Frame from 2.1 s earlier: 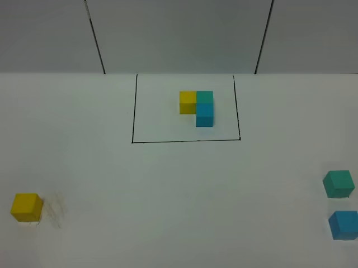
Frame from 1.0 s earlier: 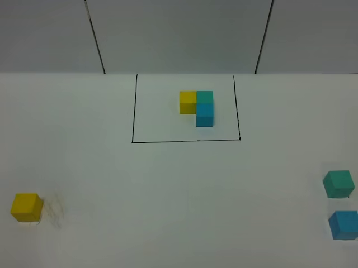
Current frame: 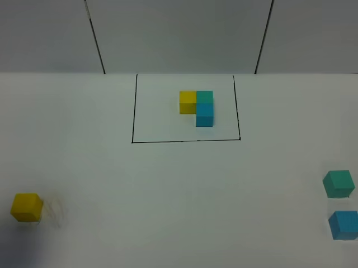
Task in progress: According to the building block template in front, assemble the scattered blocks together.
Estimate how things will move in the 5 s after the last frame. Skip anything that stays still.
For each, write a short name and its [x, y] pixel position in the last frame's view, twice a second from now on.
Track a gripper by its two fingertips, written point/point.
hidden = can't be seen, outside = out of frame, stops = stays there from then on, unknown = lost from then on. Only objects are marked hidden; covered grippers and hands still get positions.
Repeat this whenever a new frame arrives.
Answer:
yellow cube: [27, 208] [27, 208] [29, 206] [33, 204] [37, 202] [126, 179] [175, 172] [185, 182] stops
left gripper: outside [16, 195]/[12, 188] [32, 197]/[25, 192] [36, 200]/[30, 193] [41, 203]/[35, 194] [125, 187]/[127, 170] [175, 180]/[176, 163] [186, 190]/[186, 172] [180, 179]/[187, 165] [172, 158]/[188, 151] [126, 129]/[143, 125]

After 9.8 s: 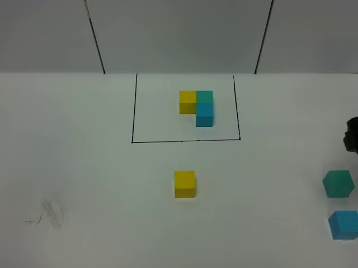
green cube: [338, 184] [338, 184] [338, 184] [338, 184] [340, 181] [275, 178] [236, 172] [215, 172] [210, 175] [207, 178] [206, 179]
right gripper: [349, 150]/[357, 151] [330, 160]/[348, 154] [322, 176]/[352, 168] [317, 190]/[355, 182] [333, 189]/[346, 173] [278, 190]/[279, 169] [239, 184]/[238, 163] [217, 184]/[216, 164] [211, 186]/[210, 167] [209, 188]/[208, 169] [207, 190]/[206, 170]

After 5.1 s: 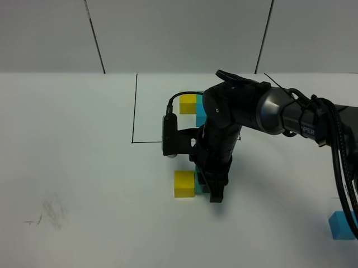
blue cube: [345, 225] [345, 225] [345, 225] [345, 225] [345, 225] [345, 225] [345, 225] [344, 225] [339, 226] [330, 224] [288, 231]
right gripper: [206, 190]/[206, 170] [206, 195]/[205, 175] [208, 203]/[205, 169] [263, 201]/[273, 179] [317, 200]/[341, 188] [327, 215]/[357, 207] [324, 226]/[357, 220] [324, 231]/[356, 225] [335, 230]/[352, 223] [325, 232]/[344, 225] [274, 241]/[302, 239]

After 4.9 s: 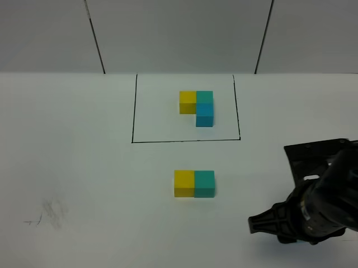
blue cube: [299, 229] [229, 241] [202, 220] [205, 214] [205, 211] [201, 211] [201, 210] [203, 208] [204, 205] stops
right gripper: [286, 241]/[313, 238] [215, 242]/[244, 242] [189, 222]/[216, 221] [192, 217]/[219, 216] [191, 214]/[218, 213] [188, 212]/[215, 211] [187, 210]/[214, 209] [189, 208]/[216, 208] [191, 206]/[217, 205] [191, 203]/[218, 203] [191, 203]/[218, 203]

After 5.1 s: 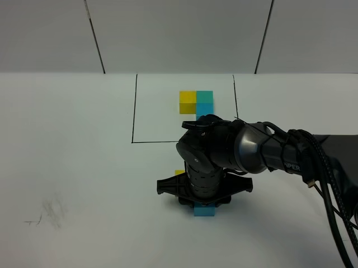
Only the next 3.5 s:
right gripper: [191, 203]/[218, 203] [188, 207]/[224, 205] [171, 194]/[231, 185] [248, 102]/[294, 94] [345, 31]/[357, 36] outside outside outside

